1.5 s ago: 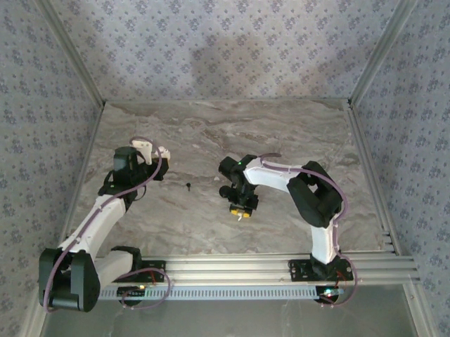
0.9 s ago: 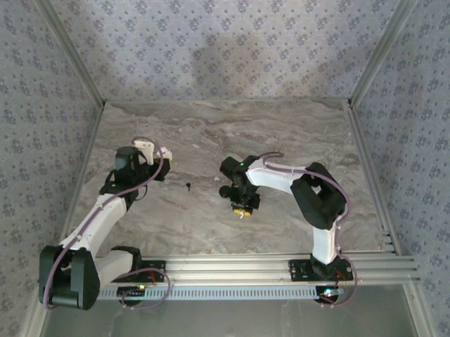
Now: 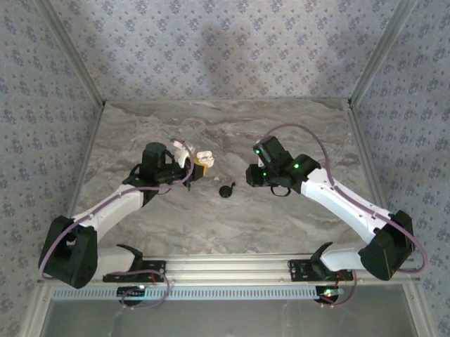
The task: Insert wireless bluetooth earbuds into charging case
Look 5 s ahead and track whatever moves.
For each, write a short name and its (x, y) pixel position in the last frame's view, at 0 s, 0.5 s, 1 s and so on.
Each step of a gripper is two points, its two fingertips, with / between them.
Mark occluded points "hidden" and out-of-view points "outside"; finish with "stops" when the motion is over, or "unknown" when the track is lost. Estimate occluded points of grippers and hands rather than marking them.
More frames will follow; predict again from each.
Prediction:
robot's right gripper: (249, 177)/(254, 177) (253, 202)/(258, 202) (252, 210)/(259, 209) (255, 208)/(263, 208) (257, 212)/(265, 212) (256, 211)/(263, 212) (260, 211)/(265, 212) (268, 211)/(272, 213) (265, 200)/(272, 200) (263, 201)/(267, 193) (260, 211)/(258, 202)

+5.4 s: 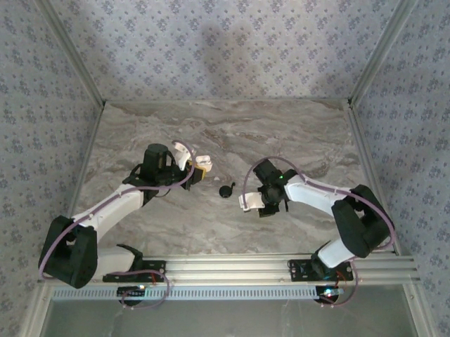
white charging case: (203, 164) (203, 164) (206, 163) (227, 163) (238, 160) (239, 159) (238, 159) (240, 161) stops
white earbud: hidden hidden hidden (249, 157) (243, 154) (237, 155) (236, 155) (238, 157) stops
robot's left gripper: (203, 169)/(205, 171) (203, 169)/(205, 171) (204, 169)/(206, 171) (226, 167)/(228, 170) (240, 164)/(241, 167) (242, 163)/(243, 167) stops
robot's right gripper: (259, 213)/(257, 204) (259, 213)/(257, 208) (253, 203)/(252, 200) (248, 164)/(249, 161) (243, 154)/(244, 151) (238, 158)/(239, 155) (235, 158)/(236, 155) (238, 161)/(239, 158) (240, 162)/(241, 158) (236, 162)/(237, 158) (240, 165)/(242, 160)

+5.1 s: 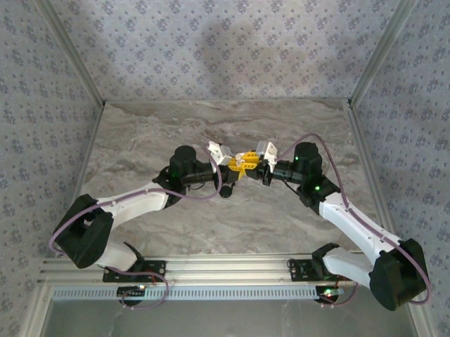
robot's right gripper: (240, 165)/(242, 160) (240, 168)/(242, 163) (241, 172)/(242, 167) (243, 174)/(245, 165) (245, 169)/(247, 160) (244, 166)/(246, 160) (246, 164)/(247, 160) (246, 166)/(247, 162) (249, 161)/(251, 158) (251, 157)/(254, 156) (257, 162)/(260, 162)

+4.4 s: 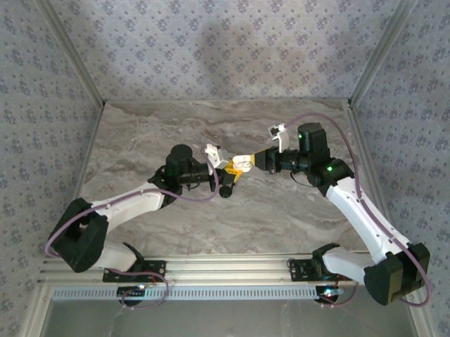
white charging case: (242, 164) (238, 165) (234, 167) (231, 168) (229, 167) stops
robot's left gripper: (241, 168)/(242, 172) (240, 169)/(241, 172) (233, 173)/(234, 176) (229, 172)/(230, 176) (227, 172)/(229, 175) stops
robot's right gripper: (251, 157)/(253, 156) (255, 157)/(258, 158) (261, 190)/(265, 192) (261, 203)/(265, 204) (263, 203)/(271, 202) (260, 194)/(272, 193) (253, 190)/(262, 189) (248, 194)/(257, 193) (252, 193)/(262, 192) (262, 200)/(273, 197) (264, 203)/(273, 200)

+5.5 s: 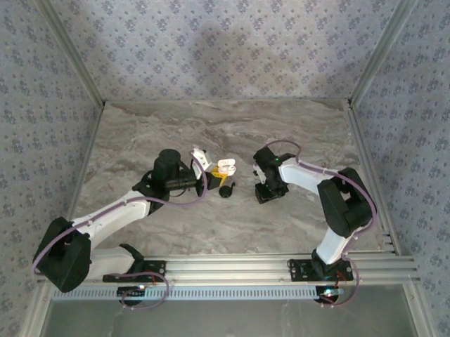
white charging case: (227, 167) (225, 168) (223, 170) (214, 162) (195, 152) stops
robot's left gripper: (225, 172)/(226, 175) (224, 172)/(226, 175) (220, 174)/(222, 178) (211, 167)/(214, 170) (194, 158)/(197, 160) stops
robot's right gripper: (262, 200)/(270, 197) (263, 201)/(268, 199) (263, 204)/(268, 204) (259, 204)/(263, 201) (260, 214)/(258, 208) (259, 219)/(256, 213) (250, 208)/(249, 193) (244, 192)/(257, 194) (254, 203)/(264, 211) (251, 209)/(260, 216) (252, 213)/(260, 219)

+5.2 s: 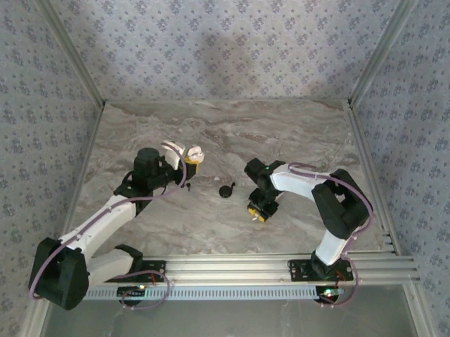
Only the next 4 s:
white charging case: (195, 155) (199, 157) (219, 166) (227, 163) (228, 160) (228, 161) (229, 164) (233, 171) (234, 174)
white earbud: (256, 217) (257, 210) (262, 183) (247, 175) (237, 172) hidden hidden (230, 153) (228, 162)
robot's left gripper: (195, 161)/(198, 163) (198, 162)/(201, 164) (217, 171)/(219, 174) (225, 165)/(227, 169) (226, 164)/(228, 167) (227, 165)/(229, 168) (228, 167)/(229, 171) (232, 174)/(233, 178) (232, 178)/(232, 182)
robot's right gripper: (254, 214)/(259, 219) (257, 208)/(261, 210) (256, 171)/(260, 172) (242, 161)/(246, 162) (232, 154)/(236, 155) (228, 153)/(232, 155) (231, 149)/(236, 149) (229, 153)/(232, 148) (231, 168)/(230, 162)

